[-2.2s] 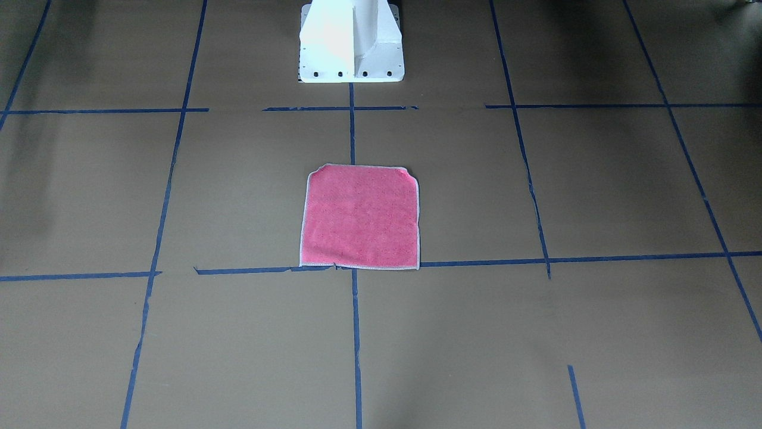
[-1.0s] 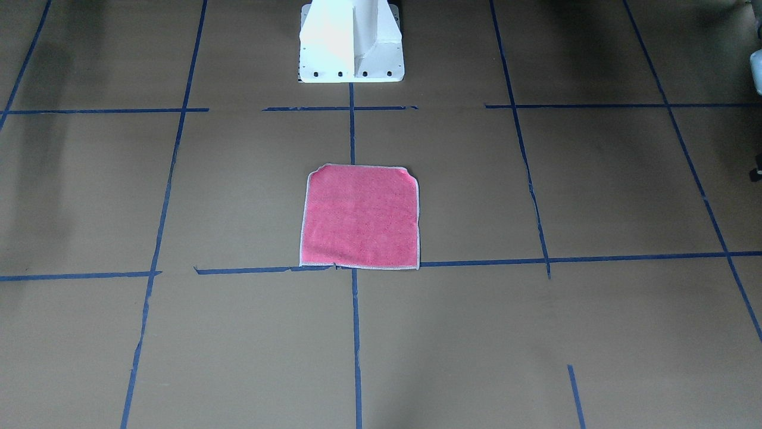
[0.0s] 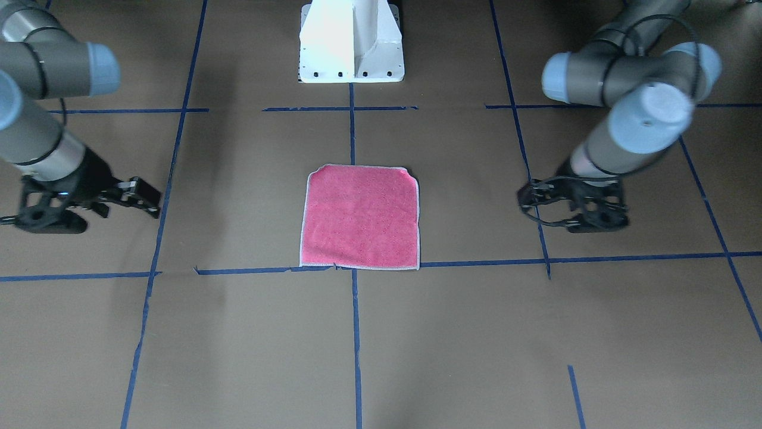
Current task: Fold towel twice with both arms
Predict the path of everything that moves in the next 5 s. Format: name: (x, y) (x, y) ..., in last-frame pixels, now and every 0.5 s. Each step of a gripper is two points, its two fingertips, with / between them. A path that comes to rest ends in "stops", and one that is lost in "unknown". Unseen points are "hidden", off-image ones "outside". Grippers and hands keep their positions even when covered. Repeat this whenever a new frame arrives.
robot's left gripper: (567, 207)/(524, 209) (482, 183)/(443, 195) (440, 165)/(405, 183) (420, 154)/(386, 172) (421, 154)/(388, 172) (426, 160)/(394, 178) (427, 164)/(395, 182) (423, 169)/(399, 182) (416, 174)/(404, 180) (410, 177)/(409, 177) (408, 176)/(408, 176)
robot's right gripper: (156, 214)/(109, 214) (240, 198)/(198, 191) (290, 187)/(251, 173) (316, 176)/(278, 162) (323, 185)/(287, 171) (328, 185)/(292, 172) stops

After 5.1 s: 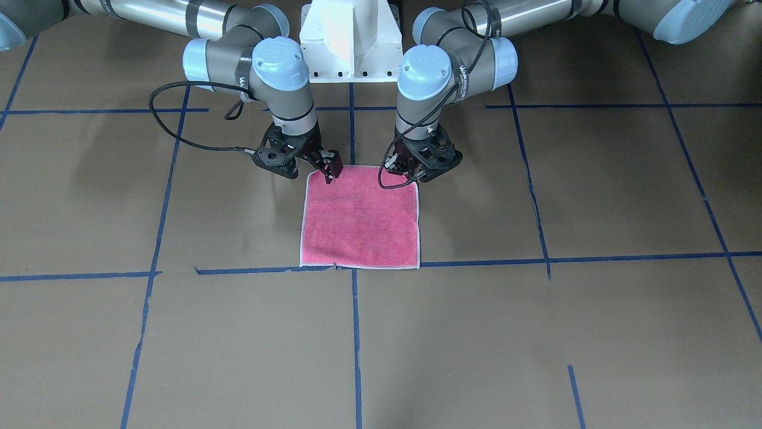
pink and grey towel: (361, 217) (361, 217) (361, 217) (361, 217) (361, 217) (361, 216) (360, 212) (359, 199) (358, 191) stops
robot's left gripper: (408, 176)/(408, 176) (408, 176)/(408, 176) (409, 176)/(408, 176) (409, 177)/(409, 177) (410, 178)/(410, 178) (407, 175)/(406, 175) (403, 164)/(403, 165) (409, 155)/(409, 155) (411, 149)/(410, 149) (404, 149)/(404, 149) (404, 155)/(404, 155)
robot's right gripper: (330, 182)/(295, 169) (336, 180)/(301, 167) (336, 180)/(304, 168) (323, 177)/(319, 175) (321, 175)/(321, 175) (322, 173)/(322, 173) (325, 164)/(325, 164) (316, 152)/(316, 152) (308, 146)/(308, 146) (311, 143)/(310, 143) (304, 155)/(304, 155)

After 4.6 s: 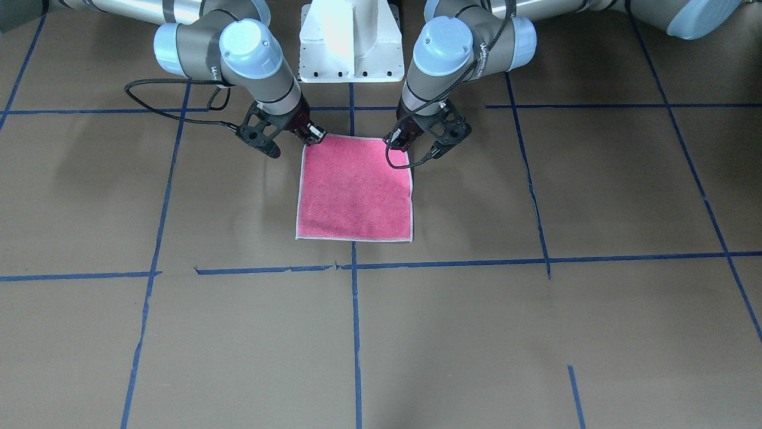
pink and grey towel: (356, 188) (356, 194) (355, 201) (355, 207) (355, 210) (355, 213) stops
robot's left gripper: (403, 149)/(402, 149) (406, 158)/(405, 159) (408, 178)/(408, 179) (404, 188)/(404, 188) (408, 200)/(408, 201) (405, 206)/(404, 207) (407, 212)/(406, 212) (409, 220)/(409, 220) (409, 225)/(406, 228) (425, 228)/(404, 250) (444, 239)/(414, 261)
robot's right gripper: (311, 144)/(310, 144) (302, 159)/(302, 159) (299, 169)/(298, 169) (308, 180)/(307, 180) (305, 188)/(305, 187) (304, 194)/(303, 194) (304, 203)/(303, 203) (302, 207)/(302, 207) (302, 211)/(301, 210) (303, 234)/(278, 219) (281, 260)/(246, 238)

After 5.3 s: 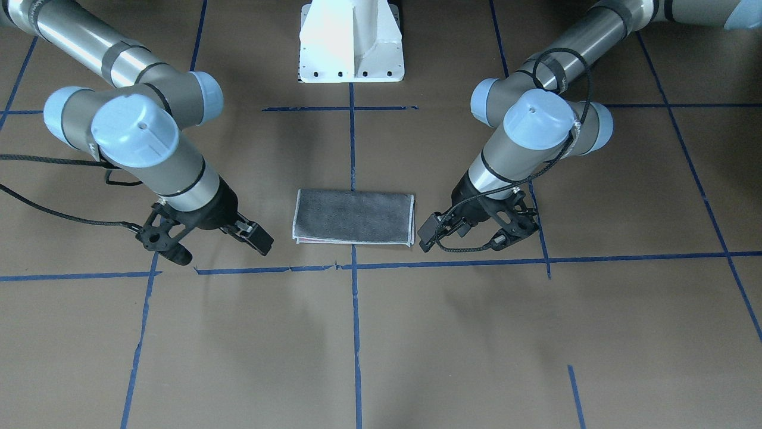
robot's left gripper: (457, 235)/(424, 249) (457, 229)/(421, 235) (444, 217)/(408, 223) (439, 206)/(405, 216) (433, 199)/(399, 208) (431, 196)/(396, 204) (427, 193)/(393, 202) (423, 195)/(393, 202) (415, 198)/(399, 202) (409, 199)/(404, 201) (403, 199)/(403, 199)
robot's right gripper: (266, 252)/(230, 232) (213, 236)/(171, 227) (91, 262)/(42, 259) outside outside outside outside outside stops

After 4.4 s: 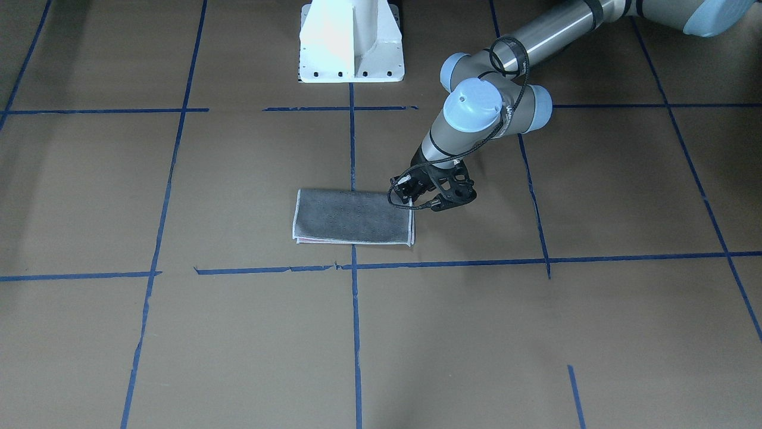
pink and grey towel: (354, 217) (352, 217) (349, 217) (342, 218) (334, 217) (327, 217) stops
robot's left gripper: (411, 199)/(403, 201) (405, 199)/(404, 200) (389, 194)/(388, 194) (368, 196)/(368, 196) (334, 198)/(334, 198) (306, 198)/(305, 198) (297, 196)/(293, 194) (313, 206)/(286, 189) (387, 222)/(348, 201) (500, 236)/(455, 220) (616, 238)/(572, 228)

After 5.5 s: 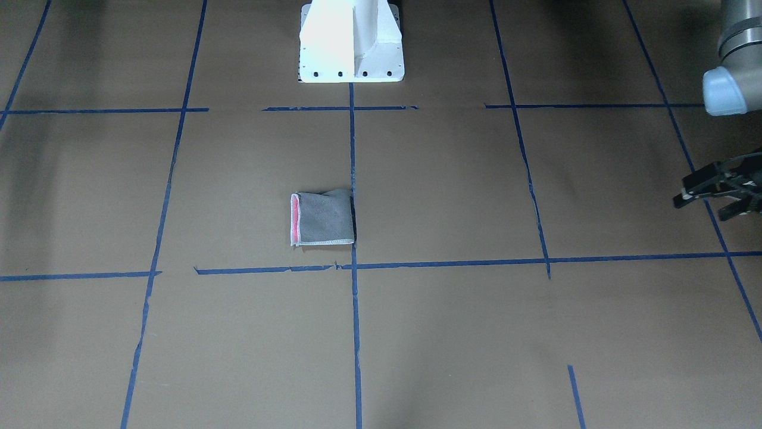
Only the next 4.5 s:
robot's left gripper: (715, 218)/(673, 206) outside/(735, 174) outside/(758, 160) outside outside outside outside outside outside outside

